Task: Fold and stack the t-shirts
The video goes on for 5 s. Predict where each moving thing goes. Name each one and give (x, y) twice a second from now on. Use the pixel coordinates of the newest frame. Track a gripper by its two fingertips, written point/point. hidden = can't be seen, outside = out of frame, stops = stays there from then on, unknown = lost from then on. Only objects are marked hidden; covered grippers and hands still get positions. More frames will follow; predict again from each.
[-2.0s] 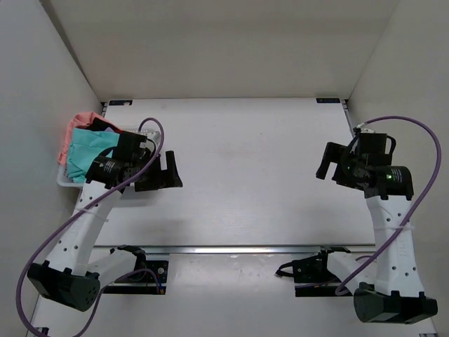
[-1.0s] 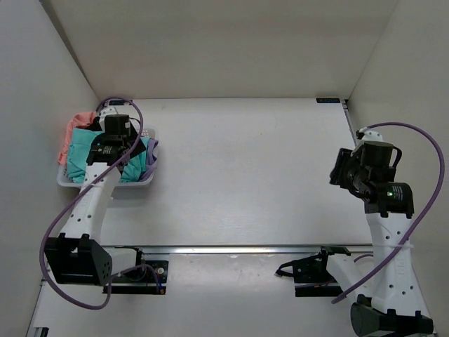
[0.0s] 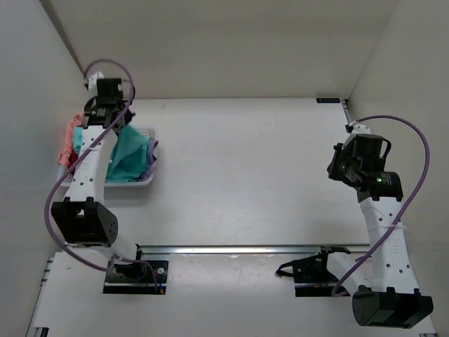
teal t-shirt: (112, 151) (197, 110) (219, 142) (231, 143) (239, 164) (234, 168) (229, 169) (229, 161) (238, 120) (235, 161) (238, 178)
robot's left gripper: (124, 117)/(124, 117) (192, 66)/(192, 66) (238, 99)/(238, 99) (284, 78)/(284, 78) (177, 137)/(185, 132) (197, 167)/(212, 163) (204, 182)/(213, 181) (204, 140)/(204, 140) (161, 71)/(161, 71) (176, 81)/(180, 79) (188, 174)/(199, 171)
robot's right gripper: (329, 168)/(331, 168) (332, 171)/(335, 171) (333, 177)/(335, 177) (332, 177)/(334, 177) (329, 181)/(331, 181) (290, 181)/(299, 182) (268, 190)/(280, 190) (285, 166)/(287, 166) (334, 135)/(337, 135) (331, 138)/(333, 138) (313, 166)/(315, 166)

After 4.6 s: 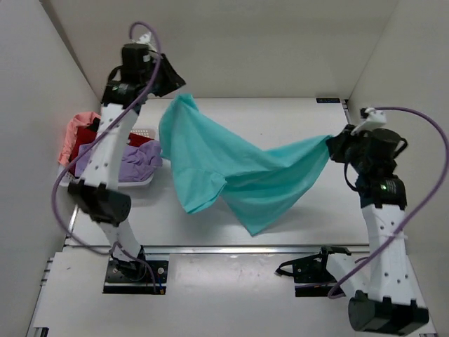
teal t-shirt: (235, 168) (238, 179) (241, 190) (242, 186) (252, 150) (246, 163) (245, 157) (253, 106) (245, 148) (248, 161) (250, 168)
robot's left gripper: (179, 84)/(185, 82) (186, 180)/(198, 177) (196, 217)/(210, 215) (210, 218)/(210, 218) (179, 94)/(179, 94) (146, 86)/(146, 86) (194, 63)/(194, 63) (182, 59)/(182, 59) (188, 189)/(188, 189) (186, 200)/(186, 200) (191, 167)/(191, 167)
robot's right gripper: (327, 140)/(329, 140) (313, 166)/(315, 167) (306, 172)/(308, 173) (310, 173)/(312, 173) (346, 132)/(348, 132) (384, 134)/(387, 135) (328, 116)/(330, 116) (345, 76)/(347, 76) (315, 184)/(317, 184) (315, 204)/(317, 205) (315, 204)/(316, 205)

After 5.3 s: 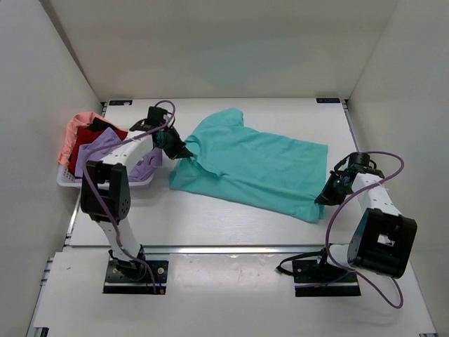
teal t-shirt: (250, 167) (249, 166) (247, 167) (244, 171) stops
robot's left gripper: (191, 155)/(191, 155) (192, 143)/(199, 137) (206, 165)/(210, 163) (197, 188)/(201, 187) (188, 195)/(198, 192) (187, 127)/(195, 124) (179, 134)/(189, 131) (177, 134)/(188, 131) (190, 134)/(190, 134) (189, 133)/(189, 133) (189, 129)/(189, 129)
robot's right gripper: (316, 201)/(318, 202) (314, 191)/(324, 198) (305, 186)/(310, 188) (303, 188)/(308, 191) (303, 190)/(310, 193) (306, 158)/(314, 162) (303, 155)/(311, 159) (302, 148)/(311, 151) (305, 147)/(316, 152) (302, 138)/(310, 142) (305, 139)/(307, 140)

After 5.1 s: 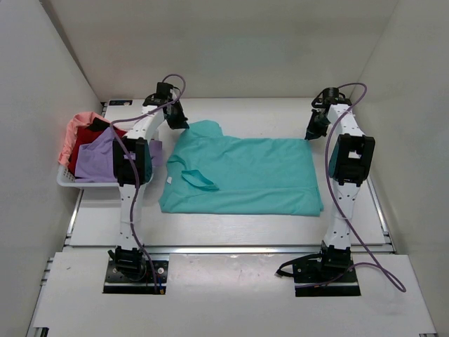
teal t-shirt: (241, 173) (241, 177) (241, 186) (241, 188) (241, 190) (241, 190) (243, 187) (253, 174) (225, 171) stops
robot's left gripper: (188, 127)/(188, 127) (184, 133)/(184, 133) (181, 158)/(181, 158) (180, 173)/(180, 173) (176, 177)/(176, 177) (181, 174)/(186, 173) (205, 181)/(207, 180) (223, 136)/(224, 135) (225, 129)/(227, 129) (207, 123)/(219, 119) (185, 223)/(201, 222)
robot's right gripper: (306, 139)/(308, 139) (308, 146)/(309, 146) (316, 168)/(317, 168) (314, 179)/(316, 180) (319, 181)/(322, 182) (304, 170)/(311, 171) (299, 176)/(300, 177) (285, 201)/(286, 202) (237, 215)/(239, 215) (252, 187)/(261, 189) (259, 221)/(272, 221)

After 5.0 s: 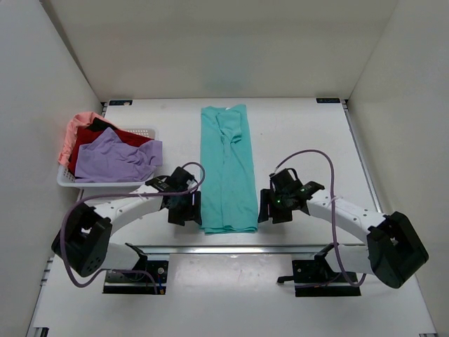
teal t-shirt: (227, 170) (227, 170) (228, 174) (229, 177) (225, 158) (223, 152) (223, 152) (223, 152) (223, 151) (223, 154) (220, 175)
robot's left gripper: (185, 223)/(201, 222) (191, 221)/(206, 218) (205, 226)/(205, 226) (205, 227)/(205, 227) (204, 171)/(204, 171) (198, 153)/(204, 149) (190, 163)/(200, 157) (189, 186)/(201, 180) (199, 183)/(199, 183) (198, 184)/(198, 184) (194, 207)/(194, 207)
robot's right gripper: (259, 221)/(272, 221) (251, 226)/(263, 228) (254, 231)/(256, 231) (265, 232)/(267, 233) (256, 180)/(258, 180) (251, 155)/(256, 156) (255, 164)/(265, 166) (239, 186)/(249, 187) (246, 190)/(248, 190) (253, 178)/(255, 179) (255, 207)/(257, 207)

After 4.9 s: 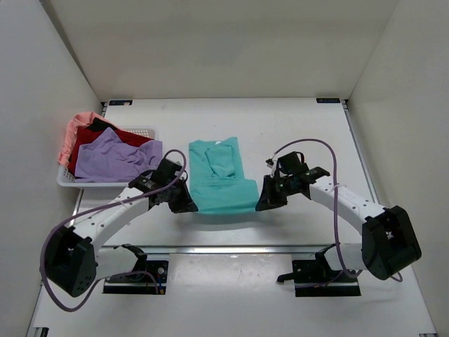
teal t-shirt: (220, 178) (219, 165) (217, 160) (217, 159) (229, 156) (288, 141) (318, 127) (333, 117) stops
robot's left gripper: (196, 209)/(196, 209) (192, 163)/(192, 163) (186, 137)/(197, 127) (187, 147)/(200, 137) (184, 151)/(196, 140) (189, 154)/(201, 144) (200, 175)/(212, 167) (206, 181)/(218, 175) (208, 182)/(220, 175) (197, 170)/(209, 162) (196, 180)/(207, 173)
robot's right gripper: (256, 209)/(258, 209) (249, 159)/(251, 160) (240, 130)/(256, 132) (233, 151)/(250, 150) (238, 159)/(240, 159) (303, 145)/(306, 146) (335, 130)/(337, 130) (349, 118)/(358, 118) (342, 91)/(362, 89) (312, 114)/(345, 106) (311, 110)/(336, 112)

